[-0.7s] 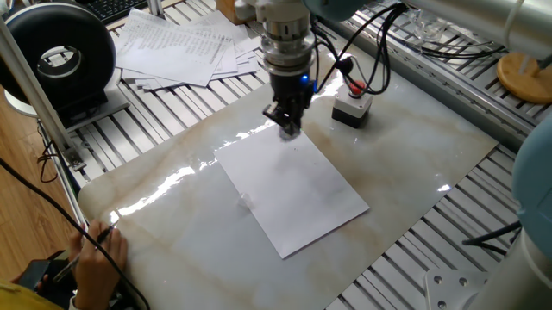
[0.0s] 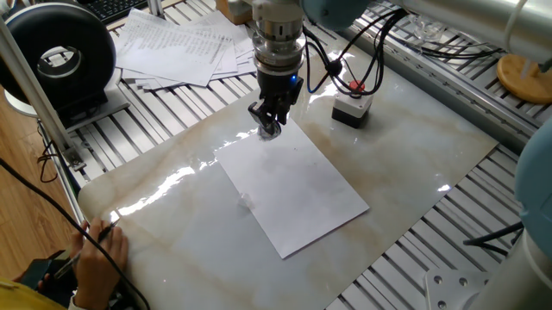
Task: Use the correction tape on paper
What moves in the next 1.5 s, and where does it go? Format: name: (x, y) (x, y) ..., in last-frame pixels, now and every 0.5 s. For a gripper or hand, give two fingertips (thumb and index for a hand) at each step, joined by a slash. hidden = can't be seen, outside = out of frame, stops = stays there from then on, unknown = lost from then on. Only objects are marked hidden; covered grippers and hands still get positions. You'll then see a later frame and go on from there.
correction tape dispenser: (269, 129) (265, 132) (273, 140) (254, 147)
black pen: (85, 251) (117, 235) (276, 155) (263, 161)
human hand: (83, 225)/(97, 219) (116, 229)/(136, 215) (253, 143)/(296, 128) (252, 154)/(269, 143)
gripper: (269, 132)/(281, 122) (264, 133)/(278, 121) (265, 128)/(279, 116) (270, 122)/(282, 109)

